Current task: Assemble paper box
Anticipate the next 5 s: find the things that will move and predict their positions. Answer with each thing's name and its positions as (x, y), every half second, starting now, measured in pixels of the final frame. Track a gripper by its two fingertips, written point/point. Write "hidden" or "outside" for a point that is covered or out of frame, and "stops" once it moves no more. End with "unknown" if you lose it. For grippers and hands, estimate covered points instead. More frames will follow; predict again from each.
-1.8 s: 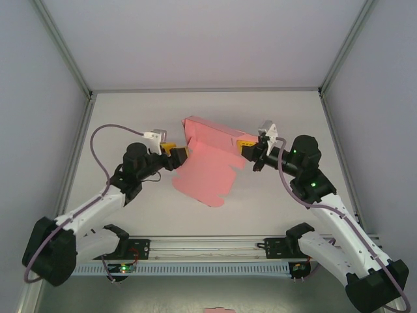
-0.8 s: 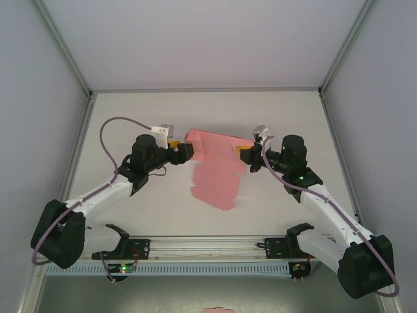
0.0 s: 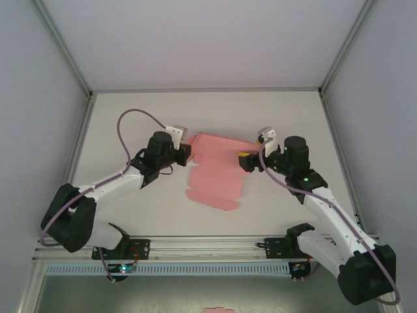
pink paper box: (220, 170) (223, 176) (221, 180) (222, 182) (224, 185) (225, 189) (225, 190) (224, 191) stops
robot's left gripper: (191, 146)/(191, 146) (196, 151)/(197, 152) (196, 152)/(196, 152) (180, 149)/(199, 157) (160, 154)/(177, 154) (194, 166)/(203, 173) (197, 168)/(206, 177) (198, 173)/(205, 183) (202, 170)/(209, 177) (207, 166)/(209, 168) (199, 164)/(209, 170)
robot's right gripper: (239, 152)/(257, 140) (225, 147)/(233, 130) (229, 149)/(230, 148) (226, 155)/(226, 155) (224, 159)/(224, 158) (225, 160)/(225, 160) (226, 163)/(226, 163) (224, 165)/(224, 164) (223, 167)/(223, 167) stops

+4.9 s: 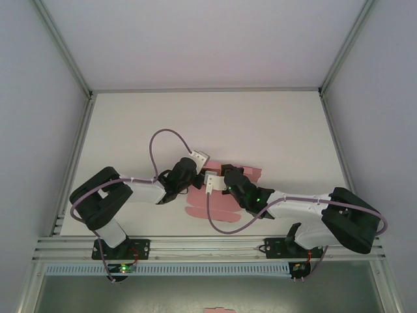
pink paper box: (220, 190) (221, 191) (222, 193) (223, 193) (223, 190) (223, 188) (216, 185) (213, 176) (202, 173) (198, 177) (197, 175)
robot's left gripper: (201, 164)/(210, 169) (190, 166)/(206, 177) (193, 177)/(203, 184) (204, 176)/(207, 178) (211, 167)/(212, 167) (210, 163)/(211, 163) (206, 166)/(207, 166) (196, 160)/(197, 161) (181, 156)/(182, 156) (178, 161)/(178, 161) (177, 161)/(178, 161)
robot's right gripper: (222, 167)/(222, 167) (223, 169)/(223, 169) (224, 169)/(224, 168) (226, 168)/(226, 168) (229, 166)/(229, 166) (233, 164)/(233, 164) (229, 167)/(231, 163) (240, 155)/(265, 138) (227, 156)/(239, 134) (222, 155)/(226, 140) (215, 146)/(216, 146)

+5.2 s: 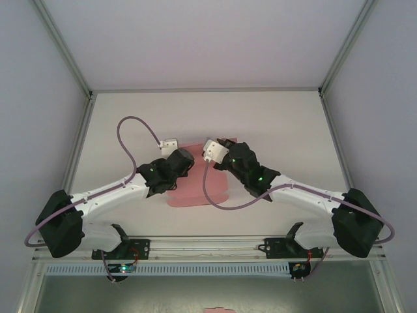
pink paper box: (199, 172) (202, 166) (204, 162) (204, 165) (205, 167) (206, 168) (205, 170) (204, 173) (204, 172) (204, 170) (203, 176)
robot's left gripper: (176, 160)/(177, 160) (178, 156)/(178, 156) (176, 151)/(177, 151) (182, 151)/(183, 151) (185, 153)/(185, 153) (180, 154)/(181, 154) (184, 152)/(184, 152) (185, 154)/(186, 154) (188, 155)/(189, 155) (186, 153)/(187, 153) (184, 159)/(185, 159)
robot's right gripper: (213, 142)/(213, 141) (210, 141)/(212, 140) (246, 141)/(261, 137) (233, 134)/(257, 125) (217, 139)/(238, 128) (243, 154)/(266, 146) (242, 168)/(261, 162) (235, 166)/(253, 159) (226, 160)/(247, 154) (233, 157)/(257, 151) (272, 144)/(295, 144)

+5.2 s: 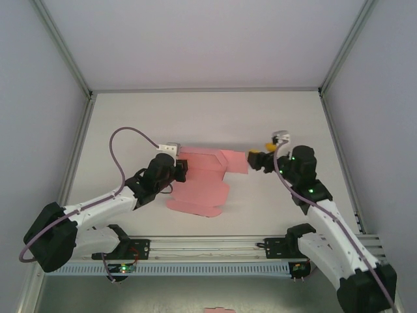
pink paper box: (203, 180) (193, 182) (192, 179) (194, 177) (196, 173) (200, 168) (204, 165) (208, 168) (207, 170) (205, 164) (208, 161)
robot's left gripper: (186, 161)/(186, 161) (183, 159)/(184, 159) (180, 158)/(181, 158) (178, 160)/(178, 160) (177, 161)/(177, 161) (180, 157)/(180, 157) (183, 157)/(184, 157) (185, 157)/(186, 157) (183, 158)/(184, 158) (184, 156)/(184, 156) (187, 150)/(188, 150)
robot's right gripper: (248, 150)/(264, 145) (213, 174)/(219, 164) (206, 170)/(217, 158) (203, 164)/(213, 155) (209, 155)/(213, 153) (218, 143)/(218, 143) (224, 140)/(224, 140) (220, 144)/(230, 140) (220, 150)/(226, 147) (223, 141)/(224, 140) (230, 139)/(230, 139)

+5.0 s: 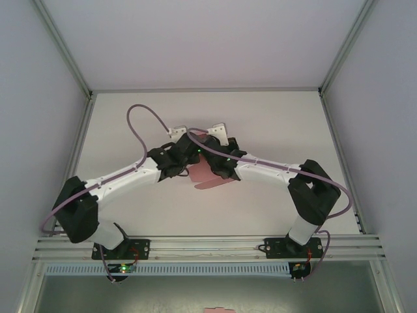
pink paper box: (208, 161) (208, 165) (207, 168) (206, 169) (204, 169) (203, 170) (203, 170) (203, 170) (203, 169) (202, 169) (205, 165)
robot's left gripper: (188, 150)/(188, 150) (188, 154)/(188, 154) (186, 150)/(187, 150) (202, 141)/(203, 142) (223, 166)/(220, 169) (245, 147)/(230, 170) (151, 140)/(178, 150) (130, 166)/(156, 162) (125, 170)/(151, 164) (125, 171)/(150, 165) (128, 173)/(152, 167)
robot's right gripper: (230, 139)/(231, 139) (228, 141)/(231, 140) (215, 148)/(236, 135) (262, 147)/(287, 144) (272, 152)/(296, 154) (269, 151)/(292, 151) (229, 169)/(240, 163) (224, 169)/(231, 165) (221, 172)/(227, 169) (221, 172)/(222, 171) (230, 164)/(231, 163)

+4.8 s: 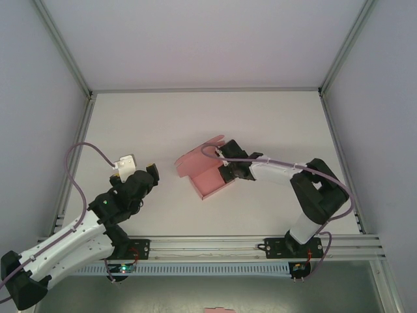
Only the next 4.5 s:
pink paper box: (204, 167) (207, 162) (208, 157) (205, 154) (207, 153) (216, 161) (222, 166) stops
robot's left gripper: (125, 172)/(150, 165) (131, 171)/(154, 162) (185, 153)/(202, 152) (193, 156)/(208, 155) (191, 155)/(209, 156) (144, 162)/(168, 158) (171, 159)/(192, 164) (192, 141)/(208, 154) (199, 152)/(207, 164) (199, 158)/(199, 159)
robot's right gripper: (226, 169)/(227, 168) (229, 151)/(229, 151) (215, 152)/(215, 152) (211, 147)/(211, 147) (217, 146)/(217, 145) (243, 161)/(244, 161) (236, 169)/(247, 169) (245, 140)/(256, 134) (236, 150)/(240, 143) (237, 149)/(237, 149)

